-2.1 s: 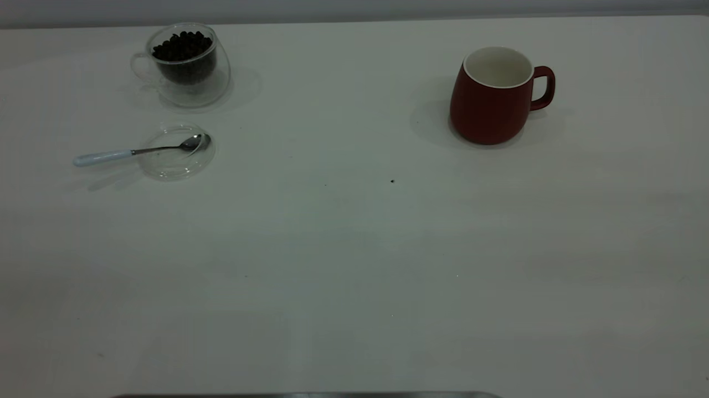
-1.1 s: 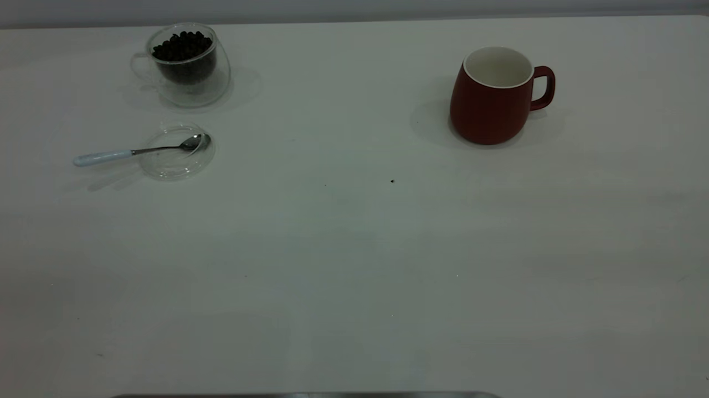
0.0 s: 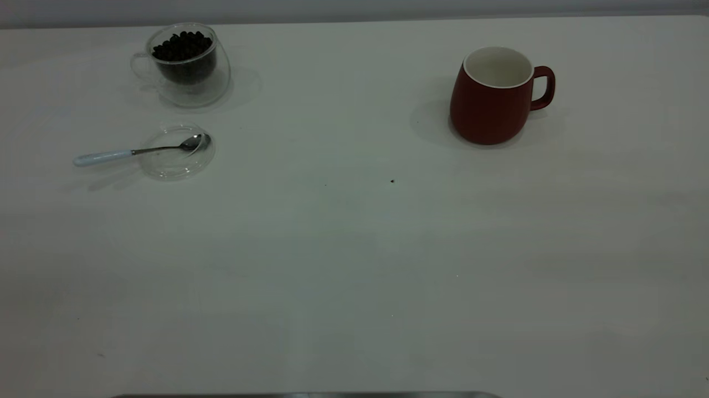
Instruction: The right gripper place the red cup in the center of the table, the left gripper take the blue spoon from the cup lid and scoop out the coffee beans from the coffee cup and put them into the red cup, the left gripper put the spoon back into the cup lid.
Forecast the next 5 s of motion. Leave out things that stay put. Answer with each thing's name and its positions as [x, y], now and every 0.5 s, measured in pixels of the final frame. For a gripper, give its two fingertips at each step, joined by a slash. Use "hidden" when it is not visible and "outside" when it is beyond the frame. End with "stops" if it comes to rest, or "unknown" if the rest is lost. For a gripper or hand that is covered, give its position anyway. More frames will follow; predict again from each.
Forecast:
red cup: [495, 95] [495, 95] [495, 95] [495, 95] [495, 95] [495, 95] [495, 95] [484, 97] [433, 116] [388, 132] [366, 135]
robot's right gripper: outside outside outside outside outside/[632, 17] [581, 21]/[597, 62] [541, 46]/[557, 86] [507, 49]/[525, 89] [462, 68]/[482, 108] [402, 100]/[423, 138] [378, 88]/[397, 126]

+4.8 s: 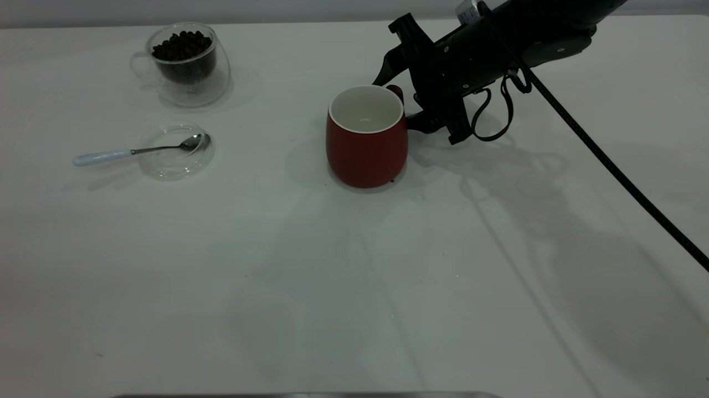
robot's right gripper: [377, 86]/[398, 124] [368, 67]/[387, 106] [353, 66]/[372, 105] [345, 61]/[366, 99] [396, 60]/[424, 90] outside outside outside outside outside outside

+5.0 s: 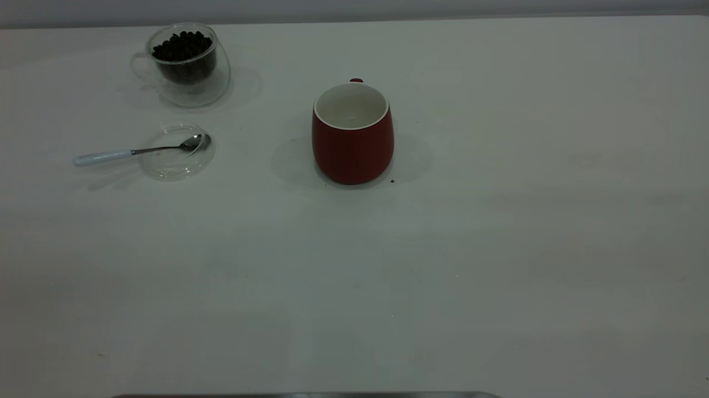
robot's left gripper: outside outside outside outside outside outside outside outside/[13, 136] outside [14, 132]/[47, 104] [24, 162]/[36, 126]

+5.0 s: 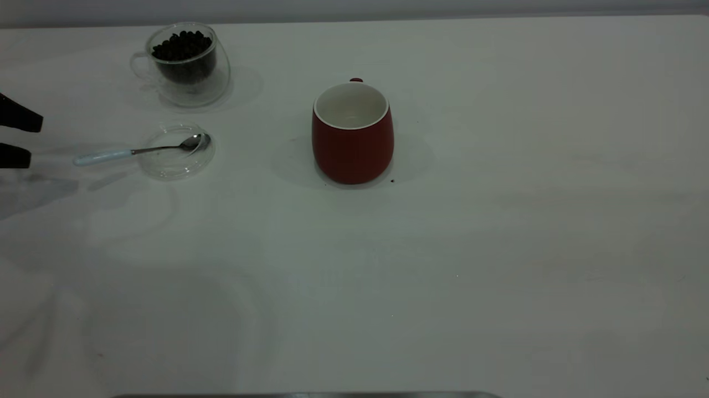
blue-handled spoon: [143, 150] [143, 150] [143, 150] [143, 150] [143, 150] [144, 151] [144, 150] [144, 149] [145, 145] [141, 139] [133, 125]
robot's left gripper: [26, 160]/[37, 124] [46, 174]/[58, 142] [85, 166]/[100, 137] [90, 167]/[107, 139] [92, 166]/[106, 141] [109, 184]/[123, 160] [115, 175]/[127, 154] [116, 172]/[127, 151] [119, 166]/[125, 153] [114, 156]/[120, 144] [104, 127]/[107, 121]

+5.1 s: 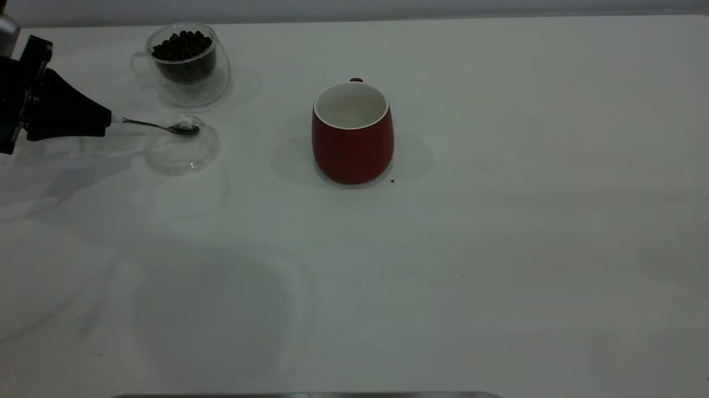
blue-handled spoon: [132, 123] [103, 88] [74, 21] [124, 32] [140, 46] [131, 43] [123, 39] [114, 36] [153, 37] [195, 42] [236, 56]
robot's left gripper: [104, 126]/[107, 120] [70, 94]/[73, 88] [37, 27]/[40, 20] [96, 34]/[100, 28] [118, 52]/[122, 46] [115, 40]/[118, 34] [77, 53]/[79, 47] [78, 48]/[79, 41] [93, 46]/[94, 38] [159, 50]/[160, 43] [200, 62]/[202, 55]

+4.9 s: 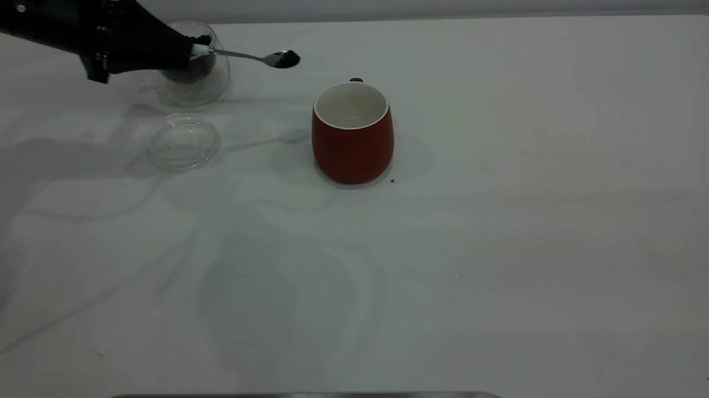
blue-handled spoon: [227, 54] [264, 63] [291, 75] [299, 81] [300, 77] [296, 66] [290, 71] [273, 47] [176, 25] [80, 67] [90, 111]
robot's left gripper: [190, 60]/[191, 53] [231, 67]/[233, 61] [259, 77]/[261, 72] [268, 81]/[272, 78] [269, 77]/[272, 76] [264, 60]/[267, 59] [258, 65]/[261, 66] [257, 61]/[260, 60] outside [9, 63]/[11, 56] [37, 99]/[40, 93]

